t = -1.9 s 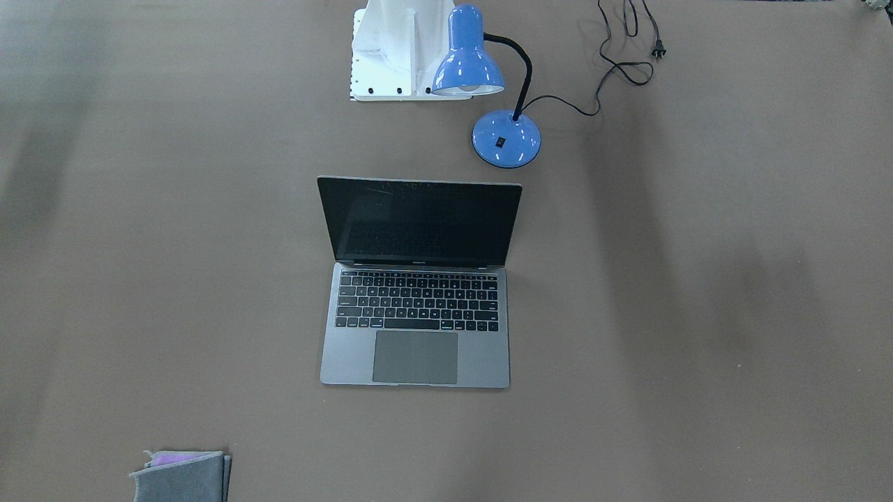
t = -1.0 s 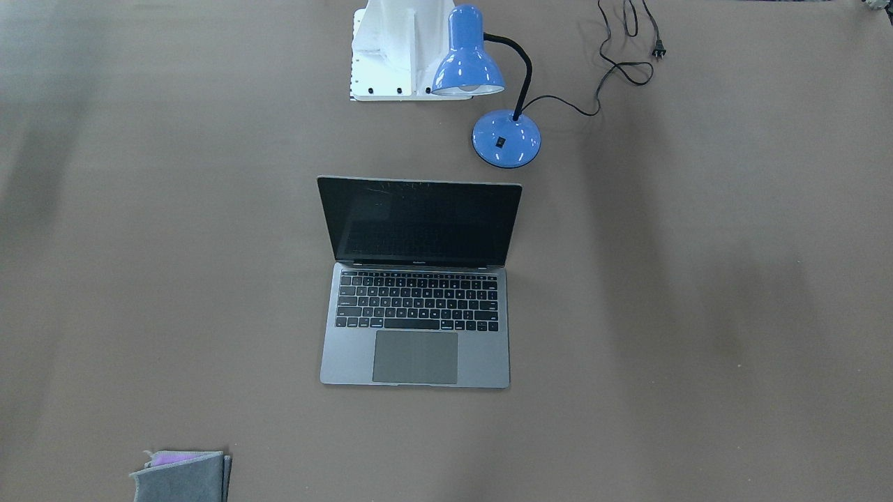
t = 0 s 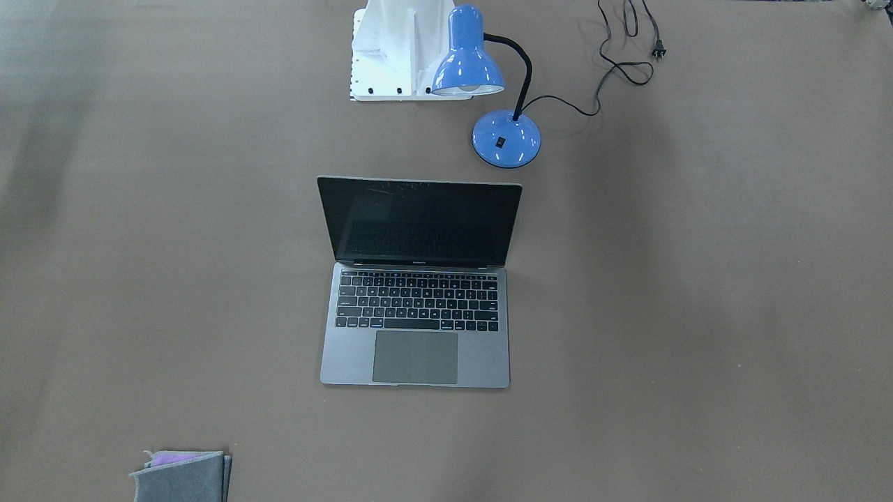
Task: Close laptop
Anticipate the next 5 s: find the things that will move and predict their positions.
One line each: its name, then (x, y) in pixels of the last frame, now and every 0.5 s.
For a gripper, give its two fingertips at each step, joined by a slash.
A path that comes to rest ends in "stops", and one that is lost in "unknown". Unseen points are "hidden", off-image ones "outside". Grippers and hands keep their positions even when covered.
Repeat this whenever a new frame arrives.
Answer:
robot's left gripper: outside outside outside outside outside outside/(864, 159) (801, 196)/(759, 164) (670, 189)/(665, 185) (552, 164)/(552, 164) (510, 161)/(510, 161) (494, 165)/(494, 165)
robot's right gripper: outside outside outside outside outside (6, 160)/outside (96, 158)/(64, 171) (178, 161)/(178, 161) (257, 138)/(257, 138) (318, 129)/(318, 129) (343, 138)/(343, 138)

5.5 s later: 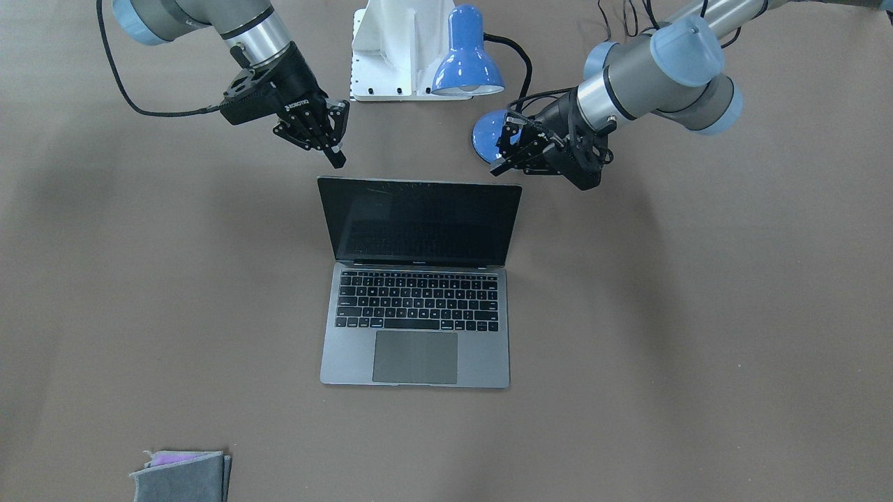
silver laptop: (419, 282) (418, 288) (417, 295) (417, 304) (416, 313) (416, 322) stops
robot's left gripper: (486, 174)/(486, 174) (484, 191)/(484, 191) (495, 215)/(495, 215) (496, 232)/(496, 232) (493, 259)/(493, 259) (493, 296)/(493, 296) (500, 334)/(500, 334) (495, 360)/(495, 360) (487, 354)/(487, 354) (525, 310)/(524, 310) (691, 263)/(657, 254)
robot's right gripper: (342, 166)/(342, 166) (338, 179)/(338, 179) (338, 193)/(338, 193) (333, 228)/(333, 228) (329, 265)/(329, 265) (331, 294)/(331, 294) (335, 318)/(335, 318) (335, 348)/(335, 348) (339, 346)/(339, 346) (273, 310)/(273, 310) (156, 301)/(139, 302)

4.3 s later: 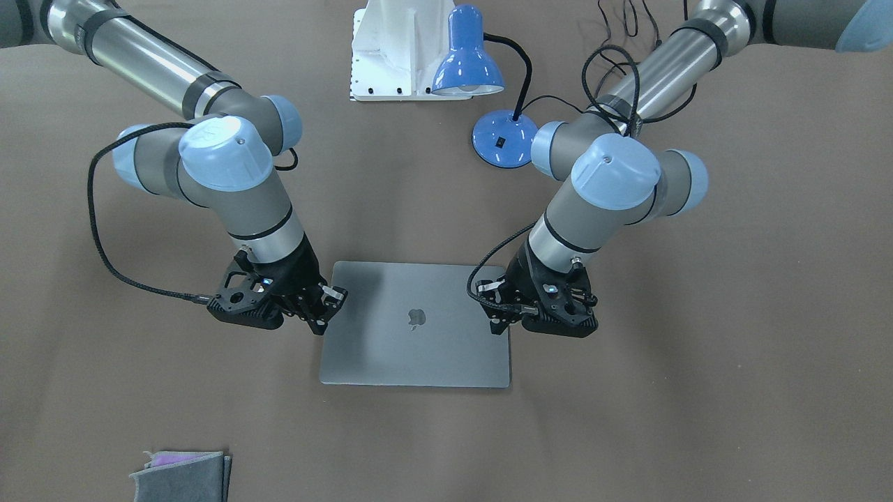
robot's left gripper: (490, 336)/(490, 336) (596, 285)/(587, 282) (800, 249)/(739, 231) outside/(869, 201) outside/(888, 174) outside/(889, 167) outside/(890, 161) stops
robot's right gripper: (323, 329)/(323, 329) (212, 303)/(211, 303) (80, 285)/(37, 289) outside outside outside outside outside stops

